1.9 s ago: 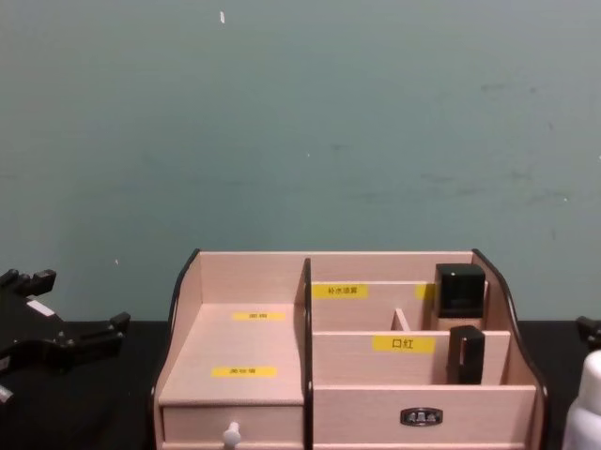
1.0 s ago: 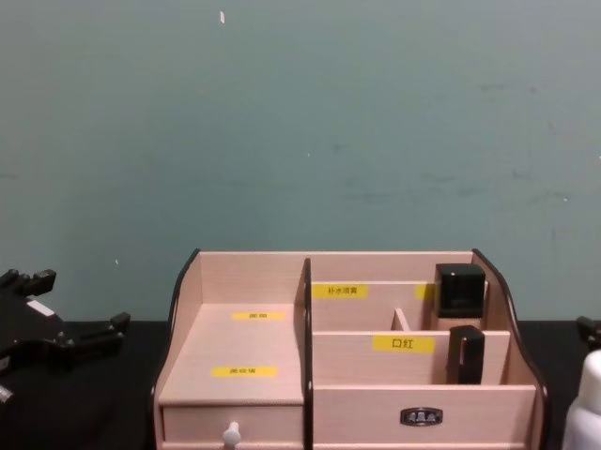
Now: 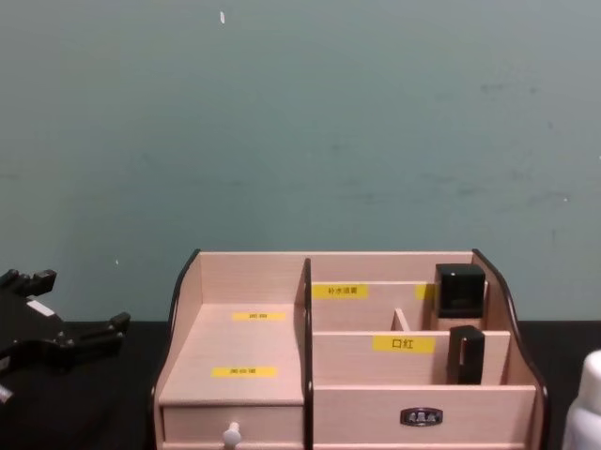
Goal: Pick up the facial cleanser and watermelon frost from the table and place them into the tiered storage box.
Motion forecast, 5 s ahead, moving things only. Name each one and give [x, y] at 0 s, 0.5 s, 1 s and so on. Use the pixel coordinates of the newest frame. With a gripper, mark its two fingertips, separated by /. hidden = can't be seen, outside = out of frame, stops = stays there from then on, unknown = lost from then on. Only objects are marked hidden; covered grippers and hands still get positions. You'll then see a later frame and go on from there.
white spray bottle: [584, 422] [584, 422] [584, 422] [584, 422] [584, 422] [584, 422] [584, 422] [584, 422] [584, 422] [576, 411] [533, 354]
right gripper: outside outside outside outside outside outside outside outside [542, 447]/[597, 436] [534, 430]/[578, 420] [484, 354]/[531, 339]

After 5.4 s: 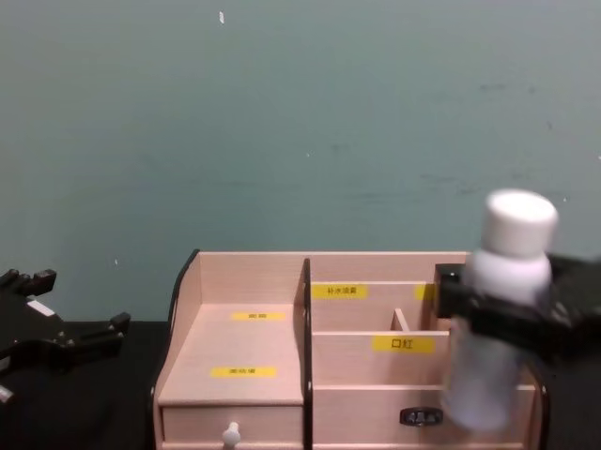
white spray bottle: [499, 309] [433, 256] [387, 226] [375, 233] [372, 259] [368, 286] [366, 295] stops
right gripper: [443, 293]/[493, 275] [384, 242]/[429, 225] [343, 214]/[384, 197] [333, 221]/[372, 205] [332, 249]/[370, 232] [328, 280]/[366, 262] [325, 289]/[364, 271] [334, 270]/[383, 247] [346, 246]/[408, 216] [385, 310]/[456, 271] [414, 413]/[490, 372]

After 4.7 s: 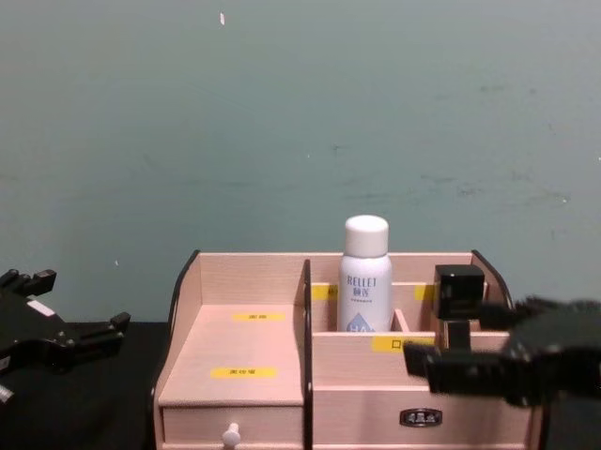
cream jar with blue lid: hidden hidden hidden hidden hidden hidden hidden hidden hidden [419, 448] [375, 409]
right gripper: [408, 359]/[482, 316] [419, 448]/[495, 410] outside outside outside outside outside outside outside [385, 448]/[445, 448] [341, 408]/[399, 374]

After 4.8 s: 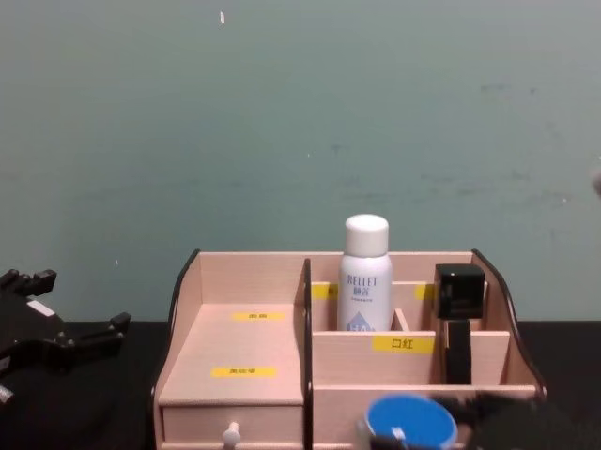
cream jar with blue lid: [407, 442] [329, 358] [276, 330] [267, 323] [256, 320] [254, 322] [253, 326] stops
right gripper: [373, 448]/[430, 414] [293, 348]/[351, 314] [239, 318]/[297, 288] [232, 311]/[285, 285] [221, 309]/[274, 284] [219, 310]/[271, 285] [217, 299]/[281, 269] [262, 244]/[340, 207] [347, 191]/[426, 152] [446, 230]/[498, 204] [546, 268]/[571, 256]

